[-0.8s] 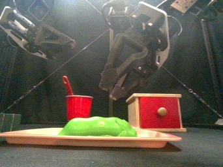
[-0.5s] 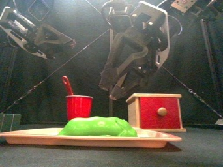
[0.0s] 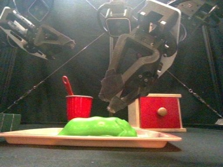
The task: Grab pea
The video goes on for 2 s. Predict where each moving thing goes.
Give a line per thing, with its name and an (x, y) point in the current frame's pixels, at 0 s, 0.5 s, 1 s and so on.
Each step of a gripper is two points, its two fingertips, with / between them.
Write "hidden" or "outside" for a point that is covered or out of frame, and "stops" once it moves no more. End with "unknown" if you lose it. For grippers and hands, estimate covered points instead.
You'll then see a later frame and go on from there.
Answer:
right gripper: (102, 99)/(110, 111) (104, 116)/(111, 119) (105, 130)/(111, 126) (106, 134)/(111, 129) (105, 131)/(109, 129)

